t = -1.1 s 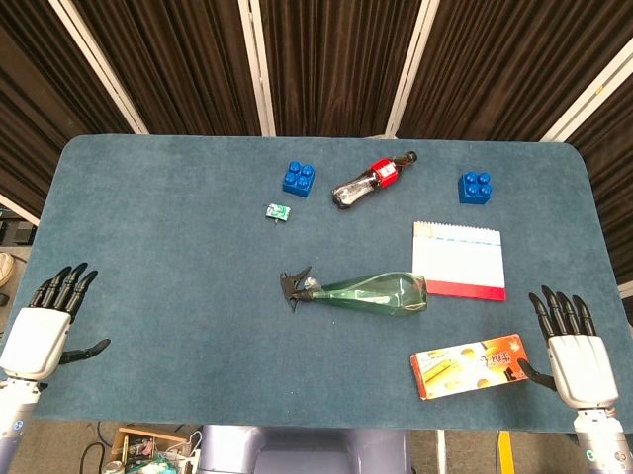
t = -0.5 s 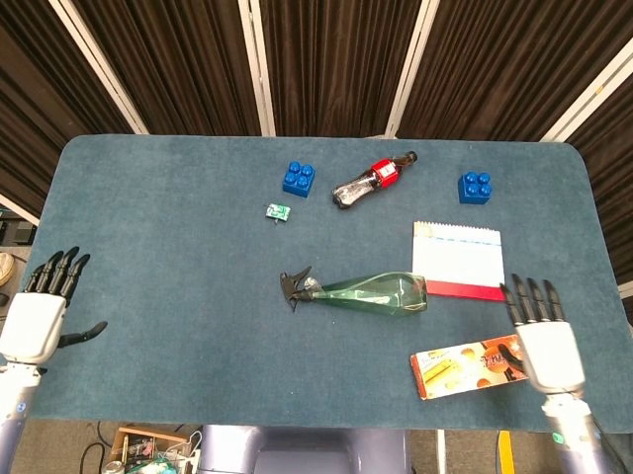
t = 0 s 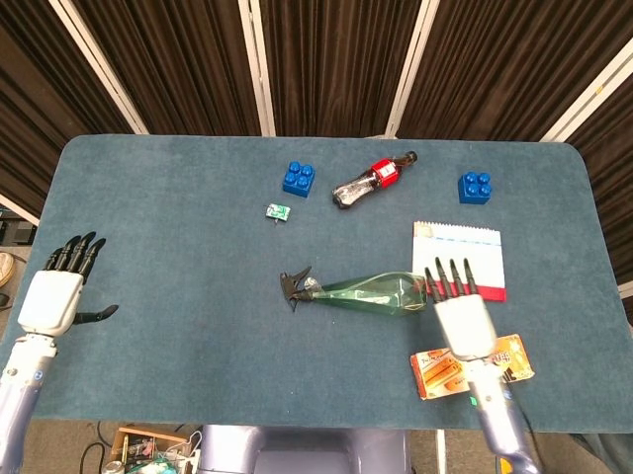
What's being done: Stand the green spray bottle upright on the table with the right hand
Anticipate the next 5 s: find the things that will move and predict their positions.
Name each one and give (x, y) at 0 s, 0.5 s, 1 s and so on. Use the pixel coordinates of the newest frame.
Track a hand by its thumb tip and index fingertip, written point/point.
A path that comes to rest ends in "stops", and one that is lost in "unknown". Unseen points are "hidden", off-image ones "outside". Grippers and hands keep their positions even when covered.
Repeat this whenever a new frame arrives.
green spray bottle: (362, 292) (362, 292) (362, 292) (362, 290) (361, 289) (352, 285) (345, 276) (339, 263) (337, 255) (370, 259) (386, 280)
left robot hand: (118, 306)/(106, 239) (123, 300)/(112, 233) (115, 295)/(101, 230) (110, 292)/(95, 226) (104, 290)/(87, 224) (101, 289)/(82, 223) (103, 290)/(85, 225) (108, 292)/(92, 227) stops
right robot hand: (447, 322)/(427, 268) (401, 310)/(383, 272) (380, 304)/(362, 272) (364, 301)/(348, 265) (357, 300)/(343, 258) (348, 296)/(333, 266) (345, 290)/(326, 260) (345, 282)/(330, 242) (339, 283)/(340, 233) (356, 290)/(367, 234) (371, 305)/(376, 256)

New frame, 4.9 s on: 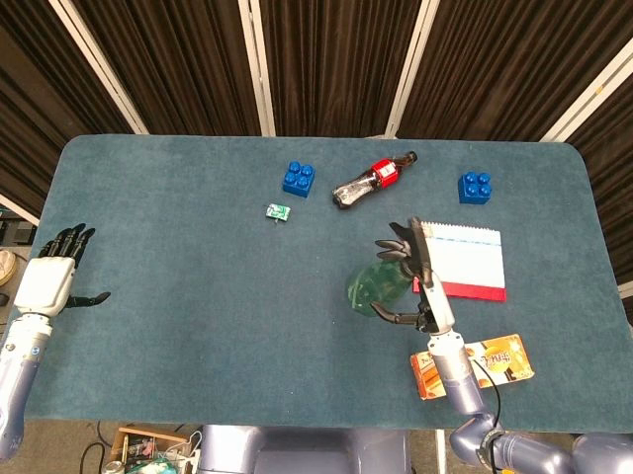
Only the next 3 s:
green spray bottle: (387, 277) (382, 290) (367, 300) (367, 301) (369, 293) (368, 288) (369, 287)
right robot hand: (372, 303)/(377, 254) (365, 313)/(371, 267) (356, 324)/(358, 278) (355, 322)/(356, 273) (363, 321)/(364, 259) (369, 320)/(372, 250) (411, 311)/(414, 245)

